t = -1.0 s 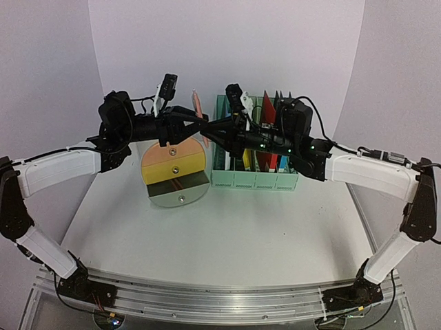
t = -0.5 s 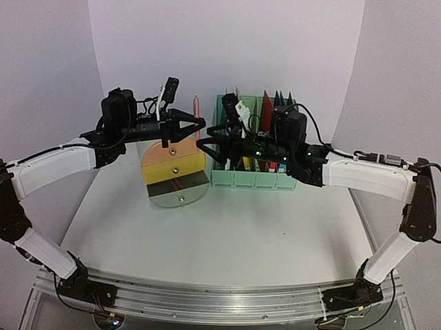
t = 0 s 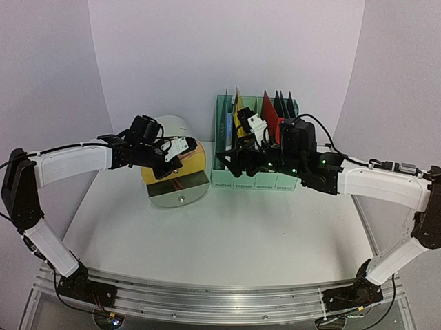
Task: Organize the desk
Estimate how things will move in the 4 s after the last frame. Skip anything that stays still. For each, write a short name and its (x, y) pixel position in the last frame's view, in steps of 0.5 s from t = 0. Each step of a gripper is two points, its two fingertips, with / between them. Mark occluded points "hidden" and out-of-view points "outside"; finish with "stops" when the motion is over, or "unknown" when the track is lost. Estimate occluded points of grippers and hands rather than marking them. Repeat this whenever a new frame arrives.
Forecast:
pink pen: hidden (168, 191) (173, 188) (175, 186) (174, 184) hidden hidden hidden hidden
gray-green drawer: (178, 190) (178, 190) (178, 190) (178, 190) (177, 187) (175, 183) stops
robot's left gripper: (180, 164)/(181, 166) (174, 180)/(177, 192) (182, 113)/(189, 130) (163, 107)/(172, 117) (164, 110)/(173, 121) (165, 111)/(173, 122) (165, 111)/(173, 122) (164, 110)/(173, 122) (163, 103)/(173, 116)
robot's right gripper: (218, 155)/(239, 141) (218, 157)/(239, 144) (205, 186)/(218, 183) (191, 207)/(199, 208) (181, 203)/(188, 204) (176, 190)/(183, 191) (177, 187)/(182, 187) (178, 186)/(188, 186) (187, 192)/(201, 188)

